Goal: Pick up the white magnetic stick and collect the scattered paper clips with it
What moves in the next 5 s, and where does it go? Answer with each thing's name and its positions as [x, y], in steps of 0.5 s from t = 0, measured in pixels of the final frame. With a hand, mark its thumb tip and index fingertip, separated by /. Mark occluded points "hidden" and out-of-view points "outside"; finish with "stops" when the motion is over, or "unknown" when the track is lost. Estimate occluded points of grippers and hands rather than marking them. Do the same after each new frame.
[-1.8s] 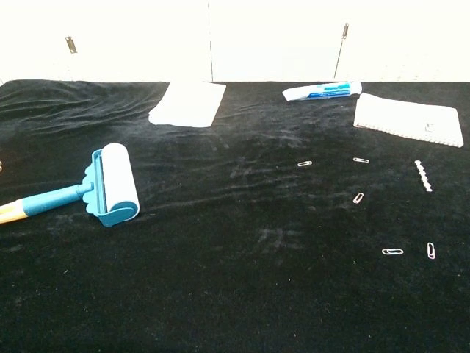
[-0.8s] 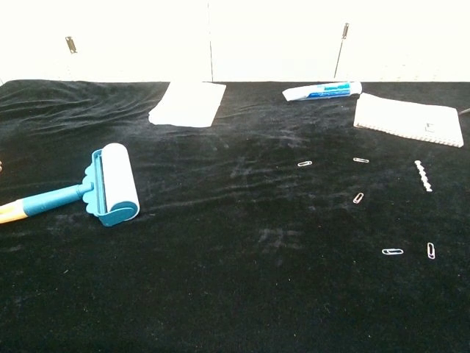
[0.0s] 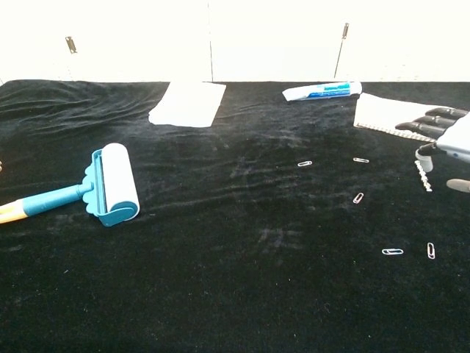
white beaded magnetic stick: [423, 176] [422, 176] [422, 176] [424, 176] [425, 174] [418, 169] [408, 163] [401, 153] [394, 148] [384, 147] [374, 151]
right robot hand: [448, 183]/[428, 170] [432, 189]/[412, 177] [425, 191]/[412, 181] [425, 190]/[417, 183] [425, 188]/[419, 181] [423, 180]/[419, 173] [419, 168]/[418, 161] [415, 158]/[414, 151] [407, 152]/[407, 144] [395, 150]/[395, 143] [384, 153]/[385, 146]

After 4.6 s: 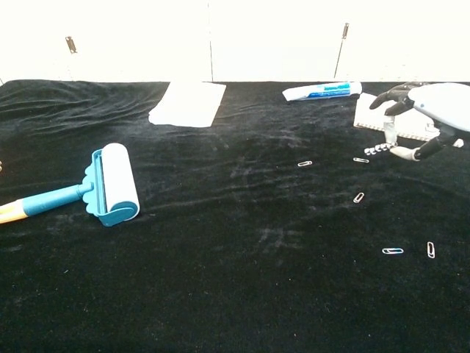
white beaded magnetic stick: [381, 148] [372, 152] [353, 151] [332, 155] [320, 157] [332, 160] [383, 187] [384, 196] [387, 198] [399, 208] [420, 245]
metal paper clip: [361, 160] [361, 158] [342, 158] [321, 161] [311, 164] [320, 165] [365, 191] [365, 200] [366, 202] [375, 212] [392, 250]
metal paper clip: [305, 163] [305, 163] [305, 163] [305, 163] [304, 161] [312, 161] [358, 187] [359, 196] [360, 199] [367, 209] [382, 245]
metal paper clip: [358, 198] [358, 198] [358, 198] [358, 198] [358, 198] [358, 198] [358, 198] [360, 197] [363, 198] [370, 207] [386, 241]
right robot hand: [391, 150]/[392, 143] [383, 154]/[383, 147] [364, 152]/[366, 146] [343, 155]/[344, 149] [330, 159]/[331, 153] [343, 161]/[345, 155] [397, 190]/[398, 182] [397, 200]/[398, 192] [401, 202]/[402, 193] [416, 213]/[417, 203] [443, 253]/[443, 242]

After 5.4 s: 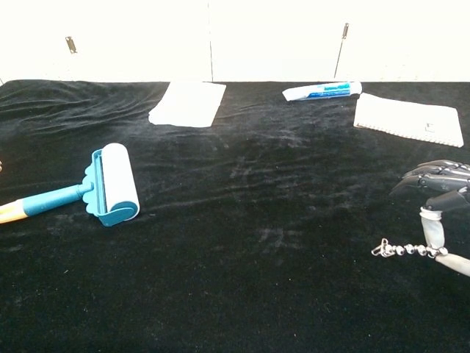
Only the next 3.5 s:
white beaded magnetic stick: [416, 251] [411, 244] [428, 219] hidden hidden hidden hidden hidden
metal paper clip: [388, 253] [385, 247] [402, 222] hidden hidden hidden hidden hidden
metal paper clip: [379, 250] [376, 244] [393, 218] hidden hidden hidden hidden hidden
metal paper clip: [383, 246] [380, 240] [398, 215] hidden hidden hidden hidden hidden
metal paper clip: [391, 250] [388, 244] [406, 219] hidden hidden hidden hidden hidden
right robot hand: [437, 257]/[437, 246] [432, 251]/[432, 240] [448, 226]/[448, 215] outside outside outside outside outside

